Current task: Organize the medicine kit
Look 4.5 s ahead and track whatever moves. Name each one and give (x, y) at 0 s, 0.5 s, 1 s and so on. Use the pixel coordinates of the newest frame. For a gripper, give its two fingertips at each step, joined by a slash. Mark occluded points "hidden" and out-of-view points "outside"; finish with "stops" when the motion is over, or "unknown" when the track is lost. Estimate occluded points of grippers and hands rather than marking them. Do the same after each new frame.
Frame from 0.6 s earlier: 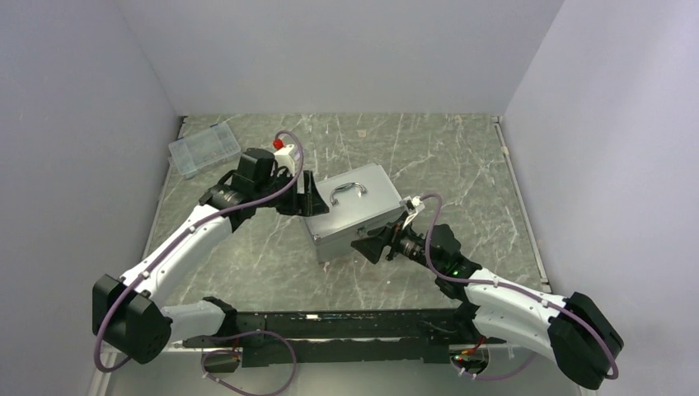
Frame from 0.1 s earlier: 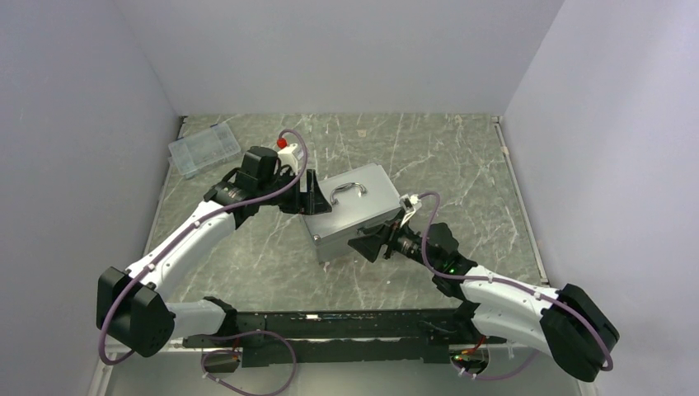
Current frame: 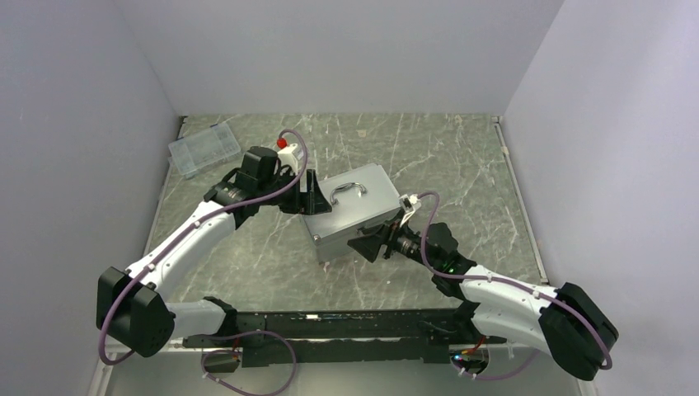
robot's left gripper: (311, 206)/(330, 209) (312, 206)/(332, 209) (312, 206)/(331, 209) (311, 207)/(331, 210) (312, 207)/(331, 210) (313, 206)/(332, 210) (313, 206)/(332, 209) (302, 207)/(323, 212) (283, 206)/(308, 213) (259, 223)/(288, 230)
robot's right gripper: (348, 240)/(363, 230) (346, 238)/(360, 228) (351, 239)/(365, 227) (364, 242)/(364, 242) (364, 238)/(364, 238) (362, 236)/(362, 236) (362, 237)/(362, 236) (364, 244)/(380, 237) (370, 235)/(394, 224) (402, 226)/(432, 223)

